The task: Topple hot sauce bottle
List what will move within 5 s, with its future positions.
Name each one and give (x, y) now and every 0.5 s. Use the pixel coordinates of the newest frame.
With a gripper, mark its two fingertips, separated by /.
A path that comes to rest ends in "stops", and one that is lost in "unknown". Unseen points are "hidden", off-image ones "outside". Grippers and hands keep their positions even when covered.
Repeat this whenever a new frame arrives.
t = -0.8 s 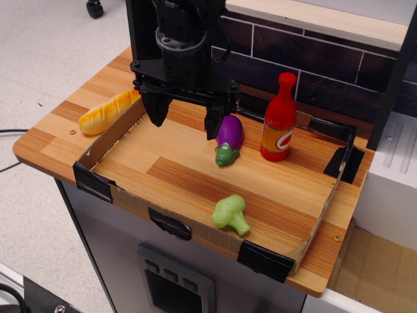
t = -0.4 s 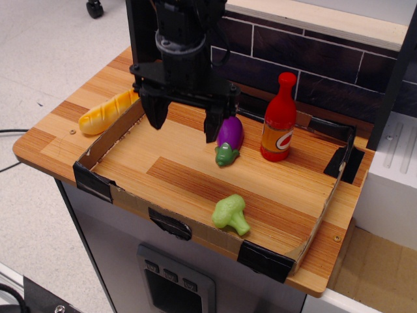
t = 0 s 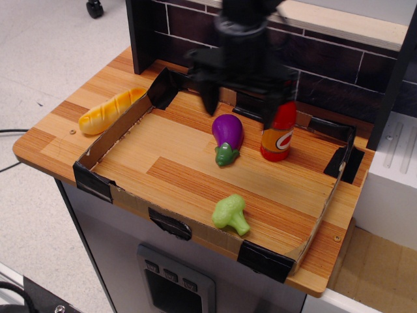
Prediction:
red hot sauce bottle: (279, 121) (279, 121) (279, 121) (279, 121) (281, 119) (296, 122) (313, 126) (315, 131) (307, 143) (300, 150) (295, 154)
black robot gripper: (210, 115)/(267, 129) (239, 102)/(296, 116) (251, 101)/(308, 113) (267, 96)/(301, 103) (271, 94)/(299, 99) (284, 101)/(310, 104) (299, 112)/(325, 114) (300, 143)/(328, 146) (294, 180)/(321, 180) (284, 195)/(318, 192) (272, 197)/(320, 193)

